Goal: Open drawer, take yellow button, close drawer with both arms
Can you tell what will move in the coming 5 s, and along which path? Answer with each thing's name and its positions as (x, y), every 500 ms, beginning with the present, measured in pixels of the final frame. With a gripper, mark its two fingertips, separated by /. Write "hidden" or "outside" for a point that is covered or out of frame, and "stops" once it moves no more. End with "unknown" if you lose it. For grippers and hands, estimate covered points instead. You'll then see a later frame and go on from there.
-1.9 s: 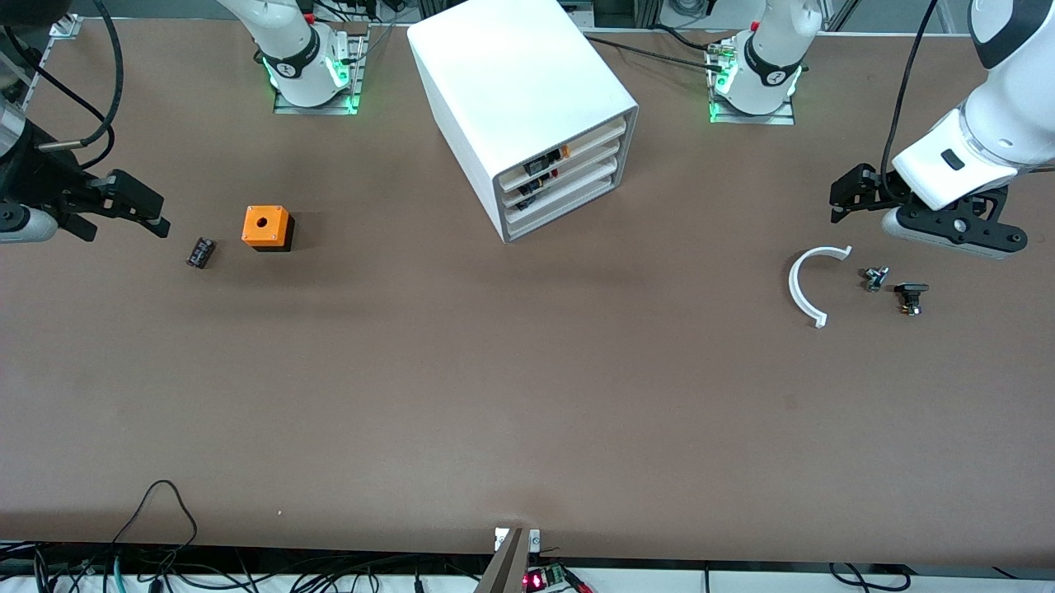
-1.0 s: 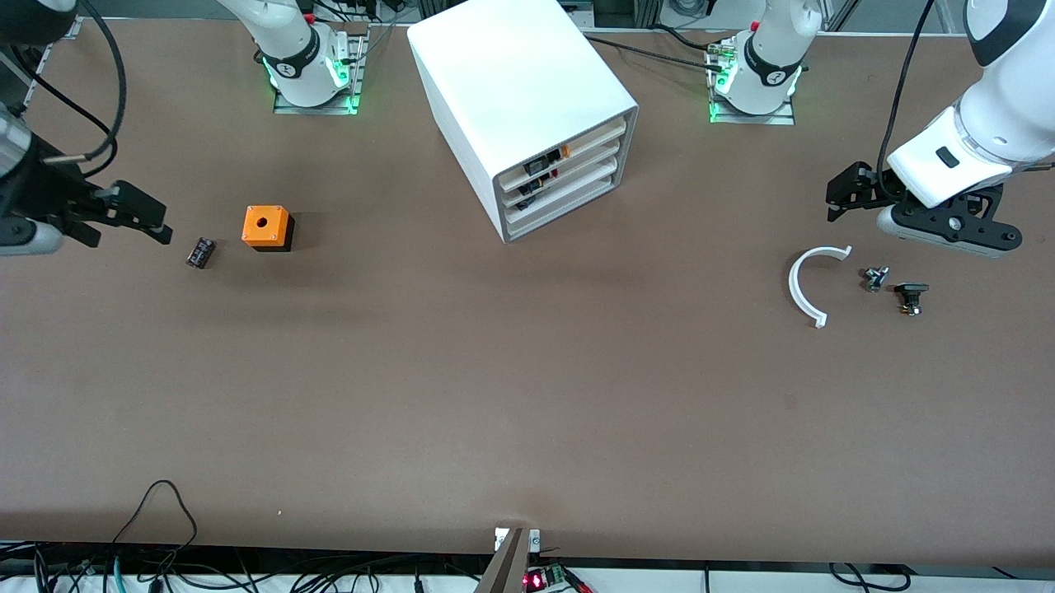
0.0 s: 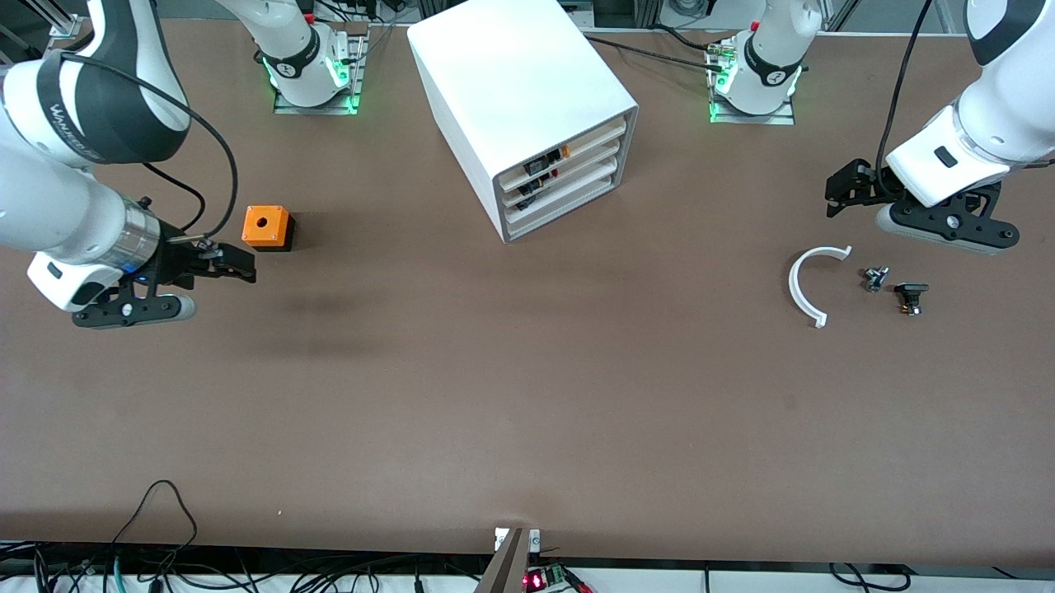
white drawer: (534, 112) (534, 112) (534, 112) (534, 112) (534, 112) (534, 112) (534, 112) (535, 113) (545, 125) (574, 162) (592, 184)
yellow-capped push button: (546, 161) (546, 161) (546, 161) (546, 161) (546, 161) (546, 161) (546, 161) (547, 162) (560, 173) (593, 211) (613, 233)
robot's left gripper: (830, 211)/(895, 226) (787, 155)/(841, 176) (731, 143)/(768, 176) (688, 160)/(707, 193) (654, 164)/(660, 194) (618, 149)/(620, 174) (607, 138)/(609, 160) (596, 134)/(597, 143) (599, 138)/(599, 144) (650, 188)/(651, 194) (664, 208)/(664, 213)
robot's right gripper: (193, 283)/(250, 277) (226, 280)/(282, 278) (259, 271)/(314, 277) (296, 261)/(349, 276) (319, 255)/(367, 279) (344, 260)/(388, 289) (357, 260)/(400, 291) (373, 260)/(415, 293) (407, 263)/(446, 299) (452, 269)/(483, 312) (516, 258)/(542, 301)

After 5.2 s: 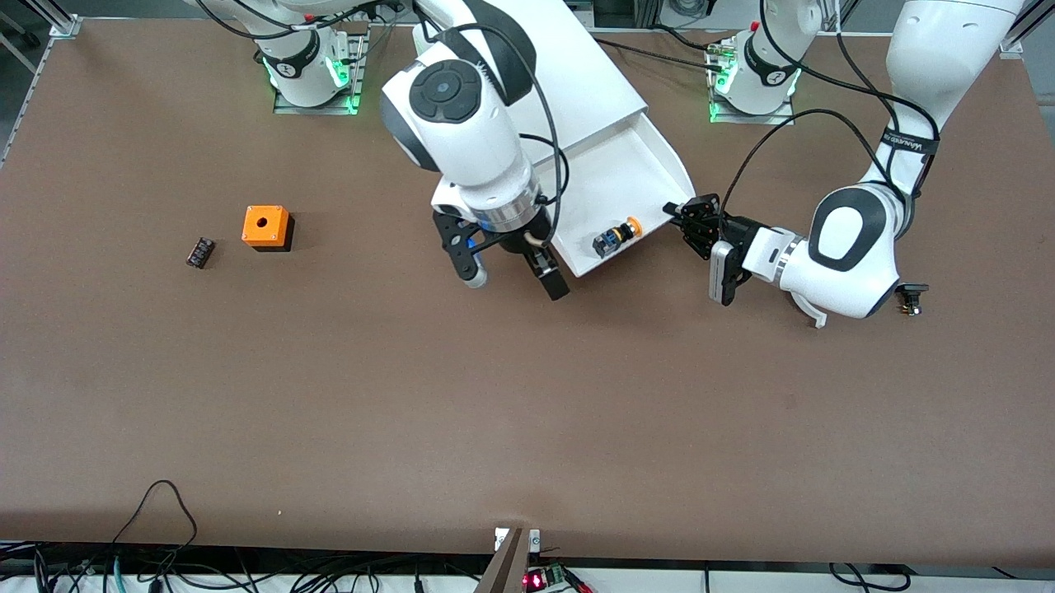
white drawer: (593, 186) (593, 186) (593, 186) (593, 186) (593, 186) (593, 186) (593, 186) (593, 186) (589, 182) (569, 159) (546, 129)
yellow-capped push button: (617, 236) (608, 236) (605, 237) (605, 237) (605, 239) (582, 236) (522, 254) (433, 284) (356, 312) (311, 333) (289, 339)
robot's left gripper: (665, 207)/(665, 214) (694, 186)/(695, 219) (736, 163)/(754, 197) (775, 158)/(820, 187) (785, 182)/(837, 211) (789, 208)/(841, 236) (773, 233)/(833, 240) (683, 259)/(736, 247) (633, 258)/(678, 238) (600, 238)/(641, 215) (567, 203)/(609, 183)
robot's right gripper: (534, 252)/(559, 295) (573, 237)/(595, 279) (589, 225)/(613, 263) (588, 229)/(609, 262) (595, 241)/(604, 254) (573, 236)/(584, 249) (506, 261)/(521, 272) (415, 292)/(433, 300) (338, 323)/(356, 326) (297, 346)/(315, 346) (272, 348)/(288, 348)

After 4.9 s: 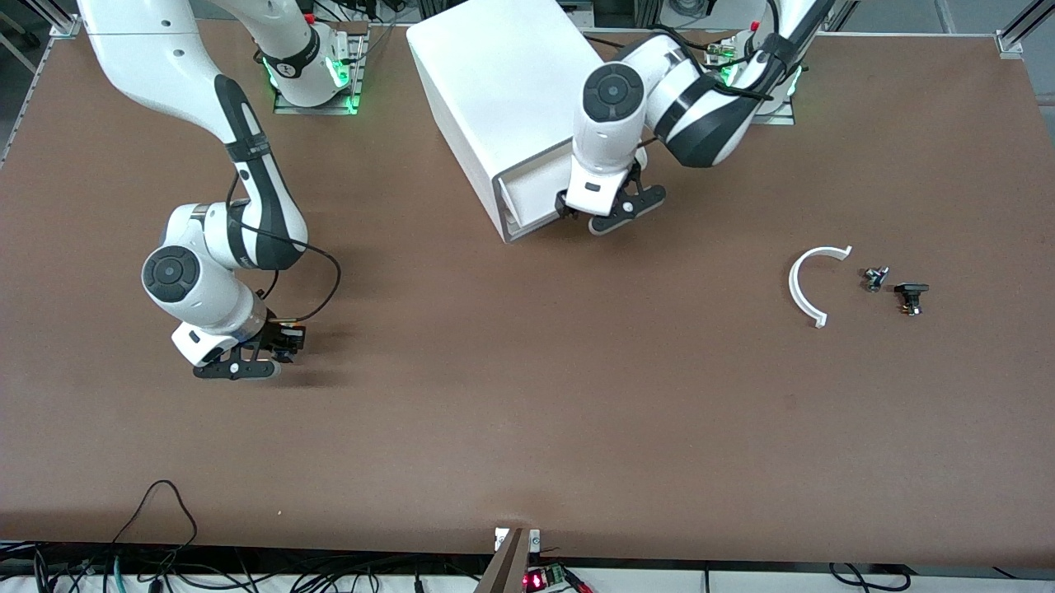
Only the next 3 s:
white drawer: (547, 132) (541, 123) (535, 113) stops
robot's left gripper: (573, 212)/(614, 191) (558, 187)/(600, 168) (551, 178)/(593, 160) (574, 186)/(621, 172) (642, 218)/(698, 216) (768, 237)/(830, 251) (828, 225)/(893, 237)
robot's right gripper: (275, 349)/(291, 349) (286, 345)/(301, 345) (271, 349)/(303, 349) (215, 339)/(263, 337) (167, 306)/(222, 305) (127, 254)/(187, 250) (104, 236)/(171, 232)

